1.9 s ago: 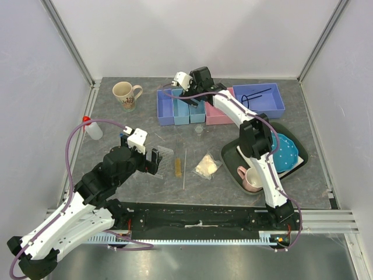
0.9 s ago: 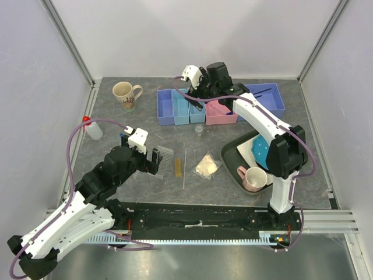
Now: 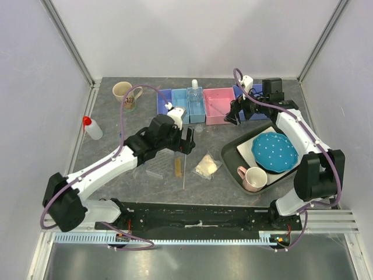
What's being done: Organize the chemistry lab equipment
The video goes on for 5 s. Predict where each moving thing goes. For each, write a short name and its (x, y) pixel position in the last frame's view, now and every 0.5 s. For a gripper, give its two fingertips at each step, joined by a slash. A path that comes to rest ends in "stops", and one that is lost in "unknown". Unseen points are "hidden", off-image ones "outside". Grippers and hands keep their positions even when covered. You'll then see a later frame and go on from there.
small clear glass jar: (199, 129) (199, 129) (199, 129) (199, 129) (199, 129) (199, 129) (199, 129) (199, 129) hidden hidden (221, 97)
robot's left gripper: (177, 138)/(194, 144) (182, 132)/(199, 134) (185, 126)/(202, 127) (189, 124)/(205, 126) (190, 126)/(206, 128) (167, 125)/(184, 127) (140, 134)/(159, 135) (135, 139)/(154, 141) (135, 140)/(154, 142) stops
robot's right gripper: (225, 119)/(235, 108) (224, 123)/(234, 113) (224, 123)/(234, 113) (224, 123)/(234, 113) (224, 125)/(233, 114) (210, 137)/(215, 122) (197, 137)/(200, 121) (196, 138)/(199, 127) (196, 135)/(199, 128) (207, 90)/(213, 82) (218, 99)/(224, 93)

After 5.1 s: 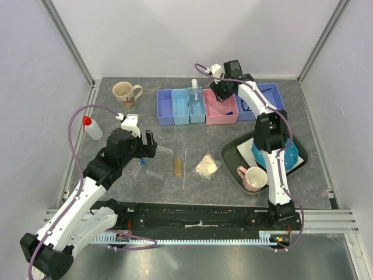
robot's right gripper: (218, 99)/(224, 94) (218, 101)/(224, 95) (217, 101)/(225, 93) (210, 89)/(222, 79) (189, 90)/(202, 82) (189, 95)/(202, 90) (189, 94)/(201, 90) (188, 95)/(201, 89) (189, 95)/(200, 90) (189, 95)/(200, 89) (189, 90)/(200, 82)

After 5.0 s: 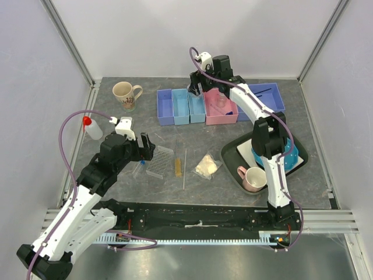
glass flask with white stopper: (195, 89) (207, 99) (214, 106) (215, 108) stops
robot's left gripper: (135, 144)/(154, 145) (135, 144)/(153, 145) (136, 144)/(154, 145) (136, 144)/(154, 145) (136, 144)/(155, 145) (136, 144)/(155, 145) (136, 145)/(154, 145) (136, 145)/(154, 146) (138, 145)/(155, 146) (146, 150)/(162, 152) (155, 146)/(170, 150)
robot's right gripper: (190, 90)/(201, 82) (203, 97)/(213, 87) (207, 107)/(216, 96) (208, 109)/(218, 99) (210, 110)/(219, 100) (210, 112)/(219, 102) (209, 112)/(219, 102) (209, 109)/(219, 99) (211, 106)/(222, 94) (213, 116)/(223, 103) (216, 129)/(224, 115)

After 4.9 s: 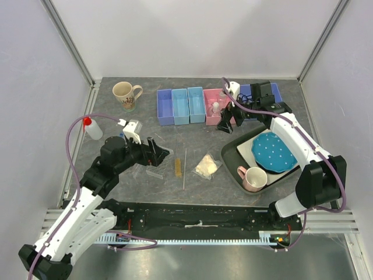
robot's left gripper: (153, 148)/(168, 151) (171, 135)/(184, 141) (185, 128)/(195, 134) (188, 145)/(197, 147) (173, 149)/(184, 150) (155, 161)/(166, 162) (142, 157)/(151, 156) (170, 163)/(177, 163) (184, 165)/(190, 165) (185, 163)/(190, 163) (183, 165)/(188, 165)
robot's right gripper: (216, 128)/(224, 114) (219, 125)/(225, 109) (218, 126)/(222, 110) (215, 129)/(221, 114) (219, 127)/(228, 112) (224, 141)/(233, 126) (223, 144)/(233, 130) (224, 147)/(233, 134) stops

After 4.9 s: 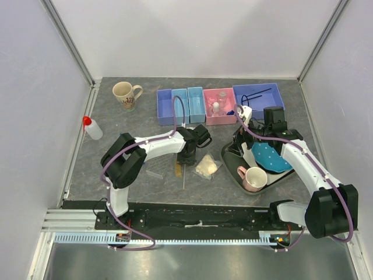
thin clear pipette: (185, 169) (186, 168) (188, 163) (192, 143) (193, 115) (193, 102) (194, 98) stops
robot's left gripper: (183, 164)/(188, 165) (186, 165)/(186, 165) (190, 159)/(190, 159) (193, 140)/(193, 140) (193, 109)/(193, 109) (193, 98)/(193, 98) (194, 86)/(194, 86) (194, 87)/(194, 87) (193, 94)/(194, 94) (193, 97)/(196, 96) (181, 93)/(191, 92)

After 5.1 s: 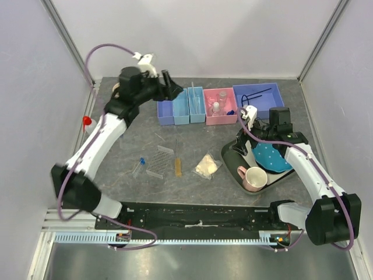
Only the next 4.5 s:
test tube brush with tan bristles: (178, 160) (178, 160) (178, 160) (178, 160) (178, 151) (175, 126) (173, 104) (176, 97) (179, 102) (181, 103)
robot's left gripper: (168, 88)/(182, 88) (151, 131)/(164, 130) (171, 167)/(187, 166) (175, 167)/(187, 166) (179, 166)/(182, 166) (184, 155)/(184, 155) (174, 100)/(174, 100) (178, 101)/(178, 101) (181, 105)/(188, 104) (176, 100)/(186, 99)

